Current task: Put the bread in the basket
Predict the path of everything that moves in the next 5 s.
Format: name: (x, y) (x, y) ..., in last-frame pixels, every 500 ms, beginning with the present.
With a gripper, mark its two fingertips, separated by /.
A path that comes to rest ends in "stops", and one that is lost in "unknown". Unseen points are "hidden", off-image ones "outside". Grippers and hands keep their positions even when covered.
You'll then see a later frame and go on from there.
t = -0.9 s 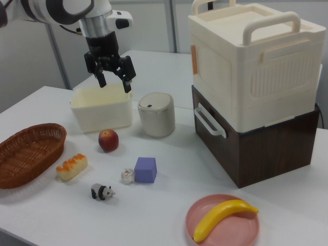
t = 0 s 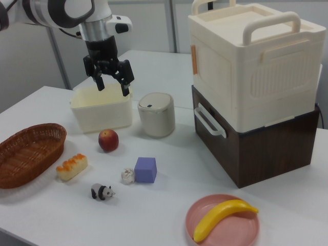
bread roll with orange topping: (72, 167) (72, 167) (72, 167) (72, 167) (72, 167) (72, 167) (72, 167) (72, 163) (73, 148) (73, 133) (69, 125)
gripper: (127, 95)/(104, 90) (113, 102)/(91, 94) (99, 114)/(81, 105) (85, 134)/(67, 125) (86, 143)/(69, 134) (81, 157)/(64, 149) (84, 164)/(68, 156) (85, 166)/(70, 160) (83, 167)/(76, 164) (86, 149)/(83, 148) (72, 119)/(70, 118)

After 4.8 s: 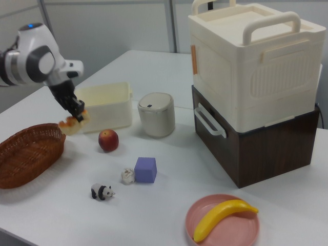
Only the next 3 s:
bread roll with orange topping: (74, 122) (59, 132) (44, 141) (29, 149) (21, 153) stops
gripper: (82, 122)/(80, 121) (54, 126)/(51, 125) (28, 138)/(23, 138) (30, 139)/(13, 138) (46, 121)/(29, 120) (92, 99)/(76, 95) (114, 94)/(95, 87)

